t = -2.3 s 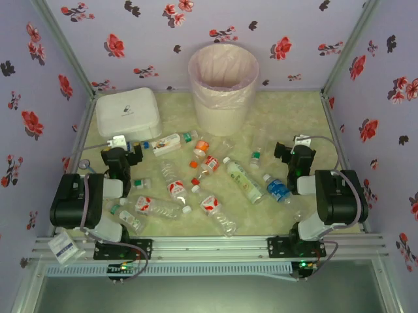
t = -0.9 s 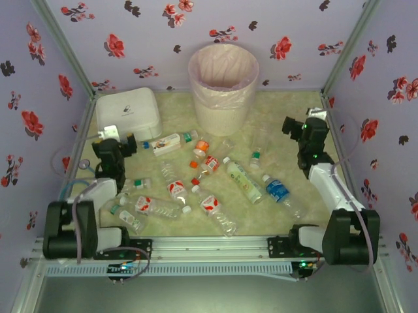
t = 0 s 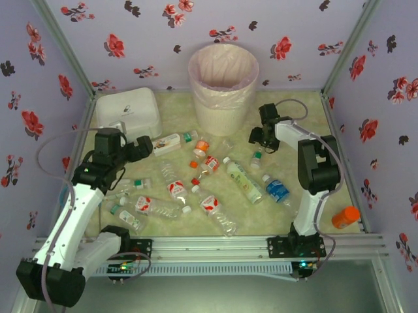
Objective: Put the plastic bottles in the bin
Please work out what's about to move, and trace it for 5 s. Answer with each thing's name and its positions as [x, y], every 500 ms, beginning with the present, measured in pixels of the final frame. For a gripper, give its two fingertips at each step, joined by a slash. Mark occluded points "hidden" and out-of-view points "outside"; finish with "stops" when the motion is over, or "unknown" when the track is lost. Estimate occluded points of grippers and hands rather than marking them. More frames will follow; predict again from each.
clear bottle with green neck band: [260, 146] [253, 113] [247, 81] [240, 48] [235, 64] hidden hidden hidden hidden hidden hidden
square tea bottle with white label: [173, 142] [173, 142] [173, 142] [173, 142] [173, 142] [173, 142] [173, 142] [171, 140] [167, 133] [187, 131] [197, 136]
robot's left gripper: [123, 148]/[146, 141] [126, 150]/[149, 141] [137, 153]/[156, 148] [136, 161]/[157, 157] [150, 138]/[170, 140] [159, 130]/[179, 136] [161, 132]/[178, 143] [164, 138]/[175, 145] [160, 132]/[169, 138] [175, 127]/[185, 132] [188, 137]/[197, 142]
robot's right gripper: [255, 141]/[270, 145] [273, 126]/[284, 130] [283, 53]/[297, 57] [235, 42]/[247, 44] [225, 57]/[237, 58] [225, 53]/[247, 52] [258, 83]/[284, 84] [271, 129]/[296, 134] [257, 133]/[276, 139] [218, 121]/[232, 124] [208, 115]/[216, 116]

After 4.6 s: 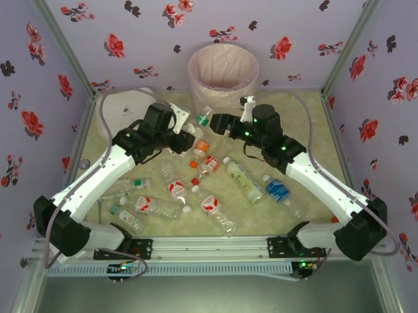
square tea bottle with white label: [192, 132] [199, 137] [208, 110] [217, 84] [225, 65] [229, 76] [232, 86] stops
clear bottle with blue cap: hidden hidden hidden hidden hidden hidden [126, 147] [126, 147] [130, 144] [150, 141] [193, 134]
robot's left gripper: [182, 133]/[191, 138] [189, 137]/[197, 141] [184, 126]/[201, 134] [161, 135]/[184, 139] [144, 162]/[167, 162] [116, 161]/[142, 159] [112, 153]/[136, 155] [112, 152]/[133, 157] [117, 154]/[130, 157] [134, 149]/[147, 153] [182, 143]/[193, 147]
robot's right gripper: [212, 118]/[227, 121] [209, 113]/[215, 115] [211, 98]/[217, 98] [244, 31]/[253, 30] [228, 48]/[235, 48] [220, 71]/[232, 70] [228, 50]/[254, 46] [257, 69]/[286, 68] [271, 98]/[299, 98] [262, 105]/[287, 106] [225, 114]/[242, 112]

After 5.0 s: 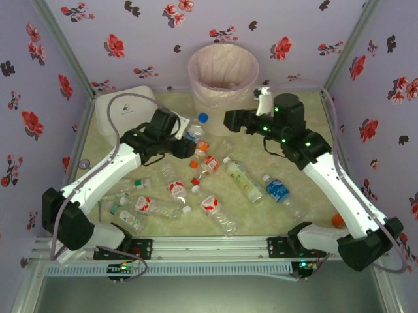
clear bottle with blue cap: [193, 134] [209, 137] [211, 136] [216, 118] [221, 99] [227, 81] hidden hidden hidden hidden hidden
robot's left gripper: [181, 143]/[192, 147] [201, 143]/[210, 147] [202, 142]/[211, 146] [184, 138]/[205, 143] [159, 161]/[182, 161] [142, 176]/[165, 175] [131, 186]/[156, 181] [118, 193]/[142, 180] [130, 191]/[146, 173] [139, 189]/[150, 174] [138, 188]/[152, 171]
robot's right gripper: [226, 113]/[243, 112] [214, 116]/[228, 114] [216, 116]/[222, 115] [233, 87]/[240, 85] [243, 45]/[250, 45] [225, 64]/[232, 63] [218, 74]/[236, 72] [218, 56]/[242, 53] [239, 47]/[266, 42] [248, 69]/[276, 62] [254, 78]/[283, 70]

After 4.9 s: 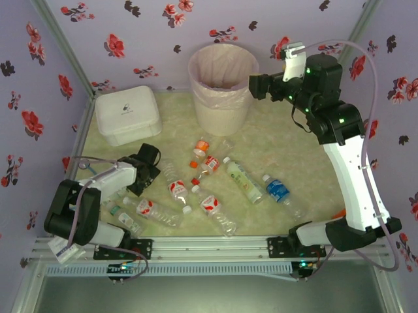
square tea bottle with green neck band: [123, 188] [120, 186] [119, 183] [119, 181] [119, 181] [118, 180] [123, 163] [137, 143] [166, 124] [195, 105] [212, 79]
robot's left gripper: [139, 188]/[151, 174] [131, 186]/[142, 166] [131, 182]/[139, 163] [126, 168]/[143, 150] [114, 196]/[118, 171] [119, 192]/[118, 169] [121, 178]/[122, 164] [147, 134]/[157, 124] [187, 109]/[194, 109] [194, 112]/[201, 113] [189, 108]/[203, 110]
robot's right gripper: [254, 76]/[283, 69] [255, 81]/[284, 72] [256, 85]/[285, 76] [257, 85]/[285, 76] [261, 68]/[289, 64] [264, 69]/[291, 65] [269, 73]/[296, 70] [254, 75]/[272, 77] [209, 75]/[222, 77] [191, 80]/[203, 83] [205, 62]/[212, 63]

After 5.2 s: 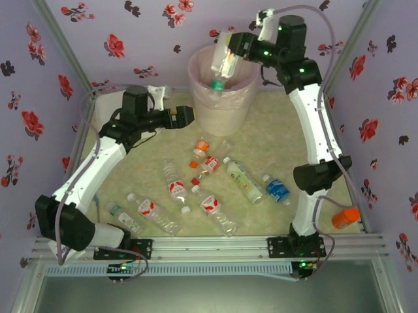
square tea bottle with green neck band: [223, 63] [242, 44] [239, 70] [237, 75] [238, 76] [242, 78] stops
water bottle with red and white label: [176, 185] [176, 185] [176, 185] [176, 185] [176, 185] [176, 184] [181, 178] [196, 162] [211, 147] [215, 141] [221, 124]
robot's left gripper: [176, 114]/[194, 113] [143, 152]/[167, 143] [140, 177]/[165, 168] [160, 181]/[184, 175] [166, 187]/[190, 183] [168, 196]/[189, 193] [175, 182]/[188, 181] [190, 150]/[201, 152] [207, 149]/[215, 153] [210, 152]/[216, 156] [197, 140]/[215, 151]
robot's right gripper: [227, 41]/[234, 43] [245, 21]/[254, 23] [233, 61]/[241, 62] [227, 64]/[240, 63] [223, 60]/[244, 59] [241, 57]/[266, 57] [248, 93]/[267, 97] [246, 124]/[257, 127] [219, 120]/[233, 124] [214, 112]/[225, 116] [217, 99]/[225, 100]

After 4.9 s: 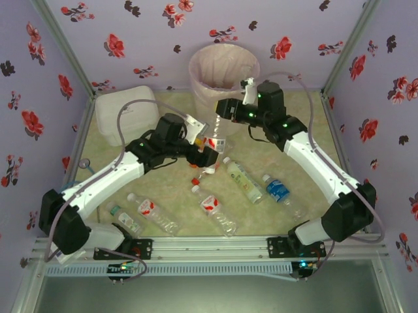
water bottle with red and white label: [216, 138] [241, 70] [236, 56] hidden hidden hidden hidden hidden hidden hidden hidden
water bottle with red and white label: [154, 214] [154, 214] [154, 214] [154, 214] [154, 214] [155, 213] [156, 213] [157, 168] [180, 150] [202, 132] [212, 125]
robot's left gripper: [202, 143]/[217, 154] [171, 148]/[194, 150] [146, 185]/[171, 177] [148, 201]/[174, 193] [155, 214]/[179, 204] [158, 226]/[181, 213] [159, 225]/[174, 215] [162, 183]/[174, 178] [190, 141]/[200, 142] [205, 143]/[213, 147] [207, 142]/[215, 147]
robot's right gripper: [216, 106]/[224, 108] [249, 38]/[259, 37] [238, 27]/[248, 27] [222, 57]/[230, 57] [217, 55]/[238, 54] [235, 41]/[260, 39] [244, 52]/[270, 50] [255, 66]/[278, 65] [233, 92]/[251, 91] [206, 98]/[222, 99] [210, 93]/[216, 93]

